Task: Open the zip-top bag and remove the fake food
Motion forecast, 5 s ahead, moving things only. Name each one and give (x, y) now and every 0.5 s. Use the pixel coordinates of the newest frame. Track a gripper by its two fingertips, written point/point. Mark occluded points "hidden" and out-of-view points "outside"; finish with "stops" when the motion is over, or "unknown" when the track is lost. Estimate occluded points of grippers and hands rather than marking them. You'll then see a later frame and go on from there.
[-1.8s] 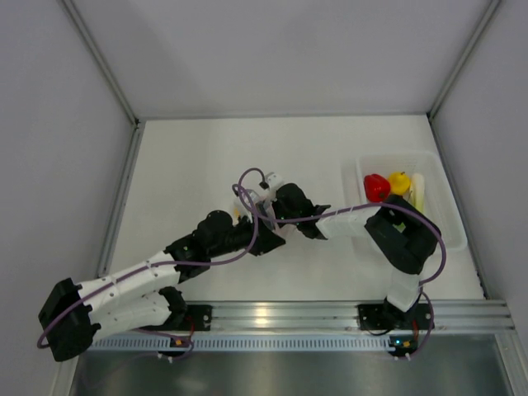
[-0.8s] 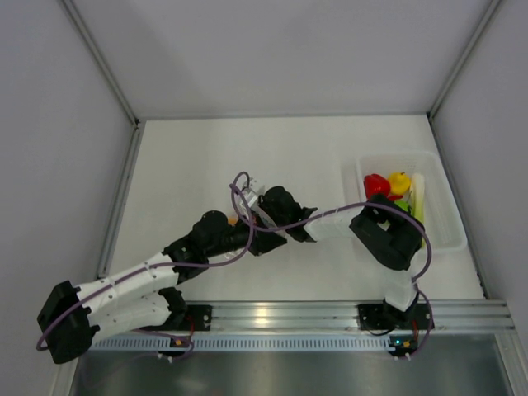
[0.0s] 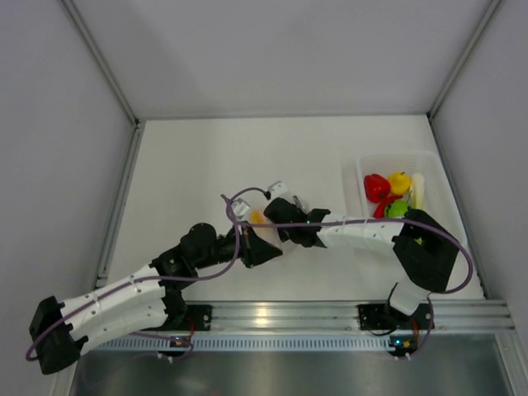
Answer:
clear zip-top bag: (274, 227) (308, 229) (315, 234) (314, 233) (314, 230) (313, 228) (312, 228) (307, 226) (303, 224) (302, 221) (300, 221)
orange fake mango: (260, 221) (310, 226) (335, 243) (333, 239) (332, 233) (331, 229) hidden hidden hidden hidden hidden
robot's left gripper: (281, 249)/(281, 249) (276, 227)/(276, 227) (274, 232)/(274, 232) (271, 239)/(272, 239) (274, 239)/(275, 239) (276, 236)/(276, 236) (277, 237)/(277, 237) (279, 234)/(279, 234) (274, 224)/(274, 224) (275, 226)/(275, 226) (280, 231)/(280, 231)
robot's right gripper: (285, 227)/(298, 220) (316, 219)/(331, 213) (327, 234)/(342, 227) (323, 238)/(338, 231) (318, 233)/(334, 225) (317, 227)/(334, 218) (314, 230)/(328, 222) (313, 224)/(327, 217) (297, 237)/(312, 228) (301, 224)/(318, 218) (294, 228)/(310, 223)

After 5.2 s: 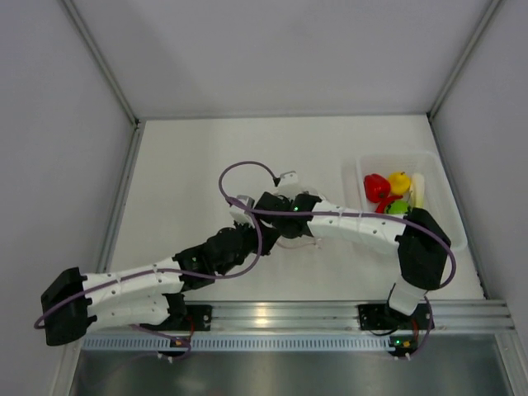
clear zip-top bag: (300, 219) (305, 220) (309, 221) (310, 224) (304, 228) (299, 232) (303, 223) (301, 219) (290, 220) (285, 222) (290, 220)
robot's left gripper: (281, 231)/(281, 231) (282, 232)/(282, 232) (284, 230)/(284, 230) (287, 229)/(287, 229) (281, 226)/(281, 226) (272, 225)/(272, 225) (273, 230)/(273, 230) (278, 231)/(278, 231) (271, 223)/(271, 223) (261, 225)/(261, 225) (268, 226)/(268, 226)
robot's right gripper: (290, 223)/(306, 219) (298, 221)/(314, 218) (313, 219)/(330, 217) (308, 222)/(324, 219) (297, 230)/(313, 225) (293, 243)/(307, 235) (295, 227)/(312, 222) (293, 226)/(309, 221) (282, 229)/(297, 223) (278, 239)/(292, 231) (280, 228)/(296, 222)

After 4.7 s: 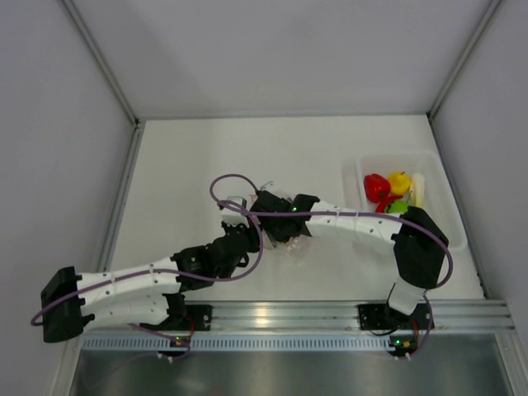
clear zip-top bag: (282, 224) (296, 217) (304, 215) (311, 215) (312, 219) (306, 216) (311, 211) (304, 212) (297, 214) (300, 212) (300, 203)
robot's left gripper: (260, 225)/(260, 225) (275, 227)/(275, 227) (287, 230)/(287, 230) (285, 229)/(285, 229) (290, 236)/(290, 236) (285, 233)/(285, 233) (294, 232)/(294, 232) (276, 224)/(276, 224) (264, 219)/(264, 219) stops
robot's right gripper: (278, 239)/(292, 231) (288, 218)/(305, 215) (291, 209)/(307, 208) (296, 217)/(313, 217) (295, 218)/(311, 220) (286, 216)/(303, 218) (296, 217)/(312, 221) (287, 222)/(304, 224) (281, 232)/(298, 230) (277, 238)/(294, 232) (272, 238)/(287, 229)

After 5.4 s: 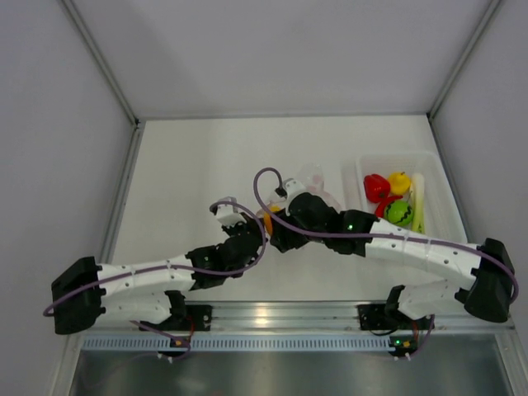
clear zip-top bag: (300, 200) (287, 203) (285, 204) (287, 205) (292, 211) (296, 222) (291, 217) (291, 195) (289, 192) (286, 196) (287, 201)
orange fake mango: (274, 221) (263, 234) (262, 238) (264, 238) (267, 239) (263, 242) (259, 232) (265, 211) (274, 218) (271, 244) (257, 271)
robot's left gripper: (261, 218)/(261, 218) (248, 218)/(248, 218) (247, 219)/(247, 219) (246, 215)/(246, 215) (255, 214)/(255, 214) (255, 212)/(255, 212) (251, 210)/(251, 210) (252, 214)/(252, 214) (250, 207)/(250, 207) (244, 206)/(244, 206) (242, 205)/(242, 205)
robot's right gripper: (272, 241)/(286, 233) (265, 255)/(276, 244) (267, 260)/(274, 248) (271, 249)/(281, 238) (277, 260)/(283, 248) (263, 263)/(265, 251) (258, 251)/(265, 239) (256, 229)/(266, 220) (274, 236)/(282, 228) (267, 260)/(272, 251) (263, 311)/(265, 298)

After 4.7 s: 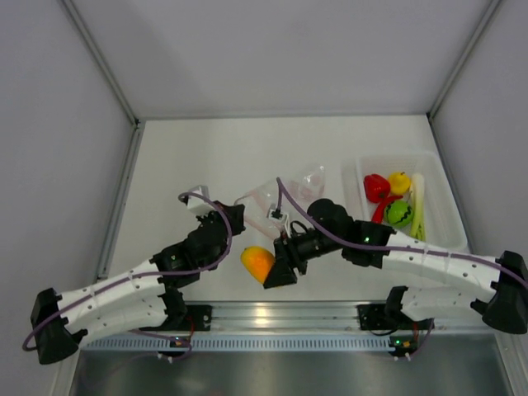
clear zip-top bag: (284, 200) (290, 202) (285, 212) (280, 212) (264, 204) (250, 197) (237, 189) (225, 179) (220, 173) (230, 176) (244, 172)
orange fake mango: (260, 265) (255, 277) (255, 276) (261, 272) (321, 188) (363, 181) (381, 199) (378, 206) (375, 210) stops
robot's left gripper: (241, 205)/(241, 205) (244, 206)/(244, 206) (249, 208)/(249, 208) (250, 207)/(250, 207) (233, 195)/(233, 195) (220, 182)/(220, 182) (202, 167)/(202, 167) (196, 150)/(196, 150) (188, 138)/(188, 138) (233, 156)/(233, 156) (262, 163)/(262, 163)
robot's right gripper: (264, 285)/(268, 274) (261, 294)/(265, 282) (265, 285)/(266, 273) (273, 301)/(267, 286) (308, 199)/(317, 191) (372, 172)/(388, 175) (374, 206)/(389, 210) (371, 208)/(400, 215) (378, 190)/(409, 198) (368, 197)/(397, 203) (367, 199)/(395, 206)

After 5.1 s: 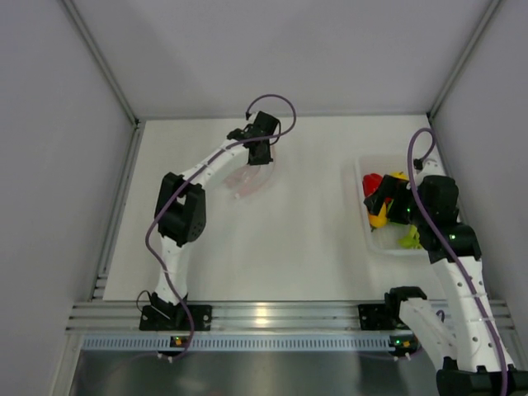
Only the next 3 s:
clear zip-top bag: (247, 172) (238, 173) (233, 173) stops
robot's left gripper: (258, 163)/(261, 162) (240, 143)/(264, 138) (207, 165)/(237, 158) (157, 198)/(189, 194) (124, 217)/(159, 214) (109, 233)/(145, 230) (109, 235)/(144, 231)
robot's right gripper: (366, 200)/(395, 206) (365, 201)/(393, 206) (370, 203)/(400, 205) (381, 211)/(414, 212) (402, 210)/(440, 213) (417, 215)/(457, 221) (417, 215)/(457, 221)

